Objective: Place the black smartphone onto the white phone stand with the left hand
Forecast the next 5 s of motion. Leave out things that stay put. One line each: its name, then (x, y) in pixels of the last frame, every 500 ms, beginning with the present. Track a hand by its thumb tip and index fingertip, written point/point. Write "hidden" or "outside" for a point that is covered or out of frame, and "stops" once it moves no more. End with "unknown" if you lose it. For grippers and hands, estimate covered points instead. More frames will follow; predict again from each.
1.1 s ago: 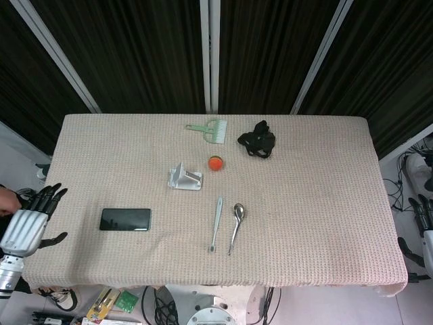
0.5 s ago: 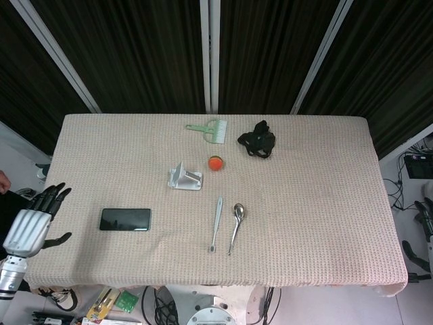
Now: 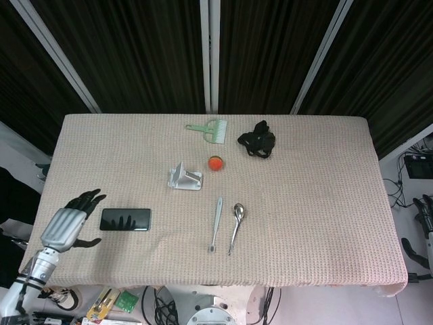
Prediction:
black smartphone: (125, 219) (125, 219) (125, 219) (125, 219) (126, 217) (123, 207) (128, 186) (150, 172) (172, 166) (177, 164) (179, 165)
left robot hand: (101, 239)/(106, 196) (135, 236)/(139, 198) (133, 234)/(135, 202) (134, 232)/(135, 206) (131, 231)/(136, 205) (131, 219)/(131, 194) (136, 198)/(133, 174) (154, 184)/(154, 162) (173, 176)/(176, 156) (178, 174)/(181, 155) (180, 176)/(183, 157)
right robot hand: (403, 239)/(414, 199) (413, 241)/(426, 201) (411, 240)/(424, 200) (411, 240)/(424, 200) (412, 240)/(425, 200) (412, 240)/(426, 200) (412, 240)/(427, 200) (415, 241)/(428, 201) (421, 241)/(432, 203) (427, 241)/(432, 204) (427, 241)/(432, 205)

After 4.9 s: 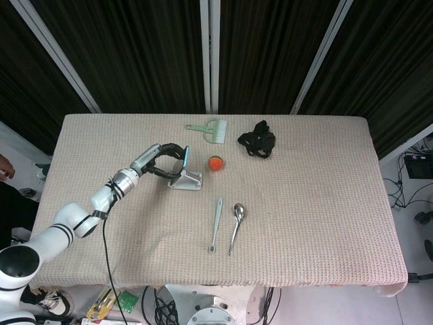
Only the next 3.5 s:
left robot hand: (180, 175)/(183, 157) (179, 177)/(182, 159) (178, 175)/(180, 157) (177, 176)/(179, 158) (177, 178)/(179, 160) (176, 178)/(178, 152) (172, 178)/(172, 140) (166, 177)/(166, 139)

